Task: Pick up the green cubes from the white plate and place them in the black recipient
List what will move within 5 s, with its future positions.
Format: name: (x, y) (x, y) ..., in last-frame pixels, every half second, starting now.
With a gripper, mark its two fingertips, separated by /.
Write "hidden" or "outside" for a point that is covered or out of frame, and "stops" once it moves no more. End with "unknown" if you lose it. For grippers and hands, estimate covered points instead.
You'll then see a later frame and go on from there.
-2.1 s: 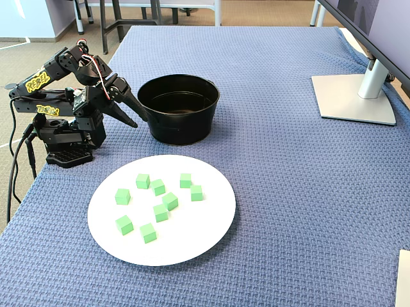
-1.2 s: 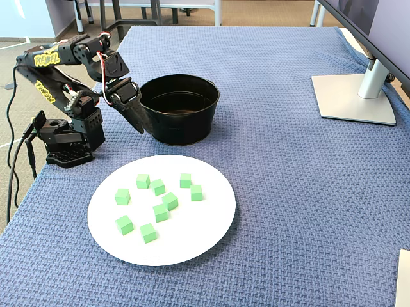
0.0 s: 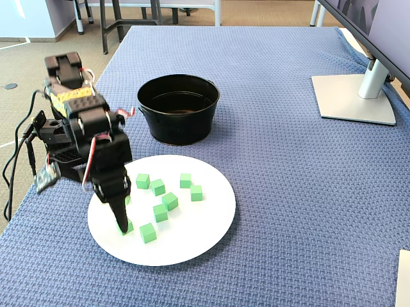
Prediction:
green cube: (148, 233) (148, 233) (148, 233) (147, 234) (140, 218) (160, 161) (187, 96) (182, 93) hidden hidden hidden
gripper: (118, 217)/(122, 227) (131, 220)/(137, 230) (141, 228)/(147, 239) (143, 234)/(147, 241) (141, 230)/(142, 232) (145, 155)/(146, 156) (188, 100)/(190, 100) (180, 89)/(182, 88) (186, 88)/(194, 86) (146, 153)/(146, 153) (120, 203)/(120, 203)

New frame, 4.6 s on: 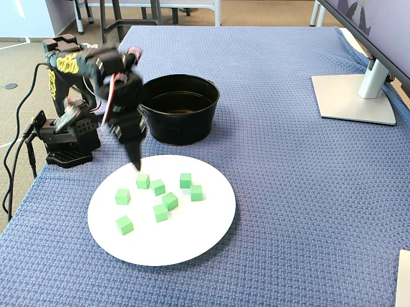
green cube: (124, 224) (124, 224) (124, 224) (124, 224) (122, 210) (147, 139) (169, 94) (174, 100) hidden hidden hidden
gripper: (137, 165)/(137, 165) (119, 209)/(119, 209) (116, 211)/(126, 228) (120, 225)/(131, 236) (121, 221)/(122, 222) (148, 132)/(150, 132) (169, 96)/(171, 95) (171, 104)/(193, 97) (163, 113)/(184, 111) (127, 177)/(130, 193) (123, 194)/(117, 213)

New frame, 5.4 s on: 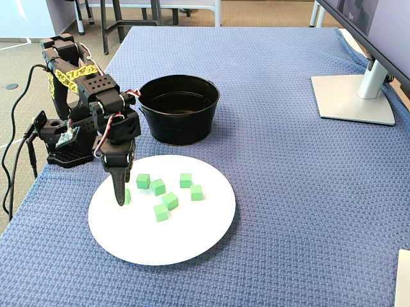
green cube: (122, 196) (122, 194) (121, 191) (125, 169) (158, 112) (184, 92) (188, 102) (190, 109) stops
gripper: (128, 186)/(124, 204) (126, 192)/(123, 207) (127, 194)/(127, 196) (123, 169)/(123, 171) (170, 104)/(172, 103) (182, 89)/(184, 88) (188, 89)/(200, 85) (155, 144)/(157, 151) (152, 160)/(149, 173) (150, 166)/(147, 180) (144, 175)/(140, 187)

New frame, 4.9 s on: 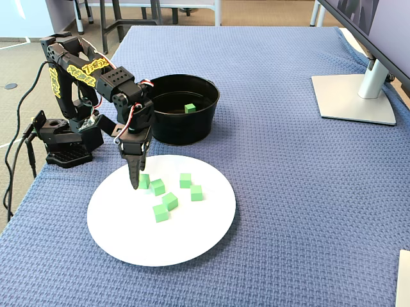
green cube: (143, 181) (143, 181) (142, 165) (155, 116) (182, 98) hidden hidden hidden hidden hidden hidden
gripper: (144, 173)/(140, 185) (145, 178)/(143, 186) (140, 170)/(139, 171) (152, 115)/(153, 115) (184, 105)/(185, 105) (185, 98)/(196, 96) (176, 118)/(178, 117) (173, 183)/(179, 183) (183, 198)/(195, 195) (188, 191)/(201, 187) (188, 199)/(198, 197)

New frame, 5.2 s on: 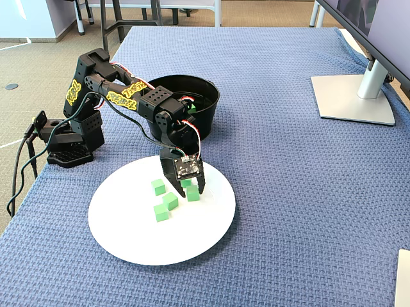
green cube: (193, 193) (187, 163) (168, 86) hidden hidden hidden hidden hidden hidden hidden hidden
green cube: (186, 180) (186, 180) (186, 180) (186, 180) (186, 180) (186, 180) (186, 180) (185, 181) (184, 182) (175, 127) (173, 90)
gripper: (189, 199)/(194, 198) (188, 183)/(190, 183) (168, 90)/(170, 89) (164, 91)/(174, 85) (174, 100)/(180, 98) (175, 174)/(185, 174) (176, 185)/(200, 186) (184, 182)/(201, 181) (184, 184)/(187, 184) (173, 123)/(176, 122) (175, 98)/(177, 97)

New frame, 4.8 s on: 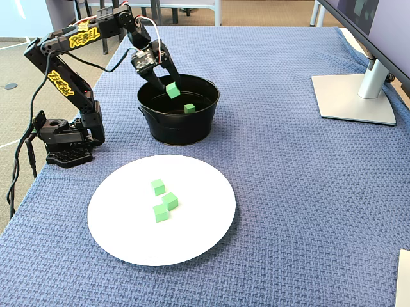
green cube: (160, 213) (160, 213) (160, 213) (160, 213) (160, 213) (160, 213) (160, 213) (155, 205) (149, 195) (166, 128) (170, 94)
gripper: (172, 93)/(174, 92) (174, 99)/(190, 91) (172, 121)/(186, 116) (152, 177)/(162, 186) (149, 202)/(155, 218) (151, 212)/(156, 229) (158, 210)/(165, 225) (163, 213)/(165, 217) (157, 207)/(158, 209) (170, 126)/(171, 126) (170, 88)/(172, 87)

